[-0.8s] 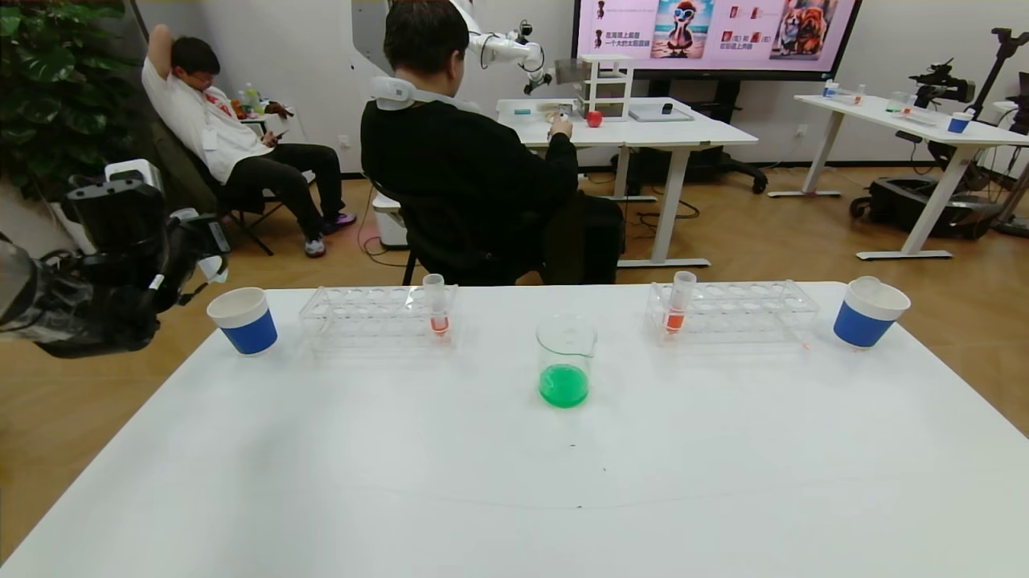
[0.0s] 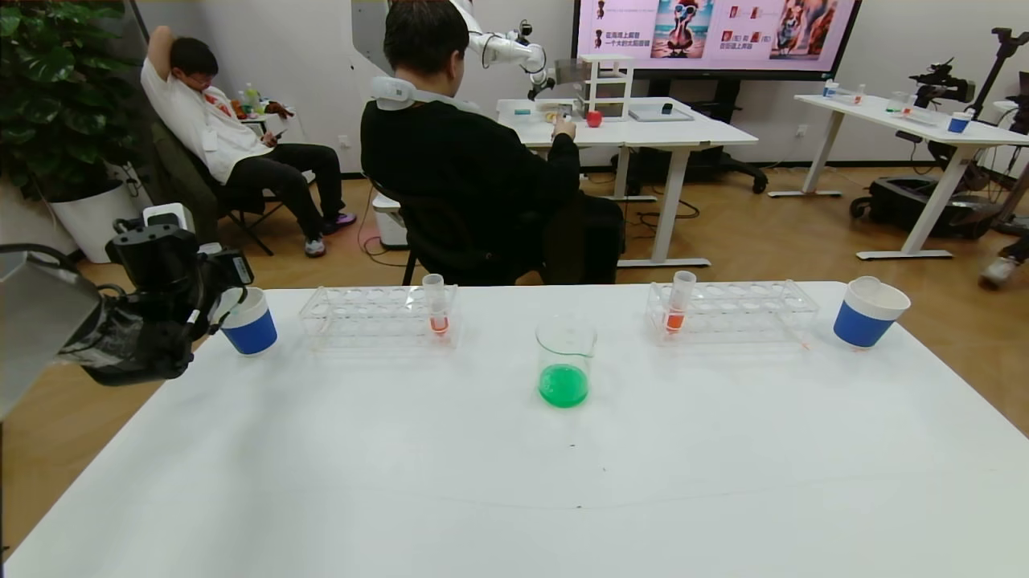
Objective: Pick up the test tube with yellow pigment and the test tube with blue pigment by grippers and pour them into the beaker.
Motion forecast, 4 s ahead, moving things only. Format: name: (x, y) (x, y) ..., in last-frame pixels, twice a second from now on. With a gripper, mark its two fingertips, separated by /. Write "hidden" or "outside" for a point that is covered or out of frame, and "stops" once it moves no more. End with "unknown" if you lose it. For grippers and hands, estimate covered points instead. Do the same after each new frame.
empty clear test tube: (223, 281) (239, 301) (241, 315) stops
black robot gripper: (217, 271)/(243, 265) (232, 285)/(259, 278) (206, 268)/(272, 262) (254, 209)/(331, 201) (165, 127)/(285, 138) outside outside outside outside

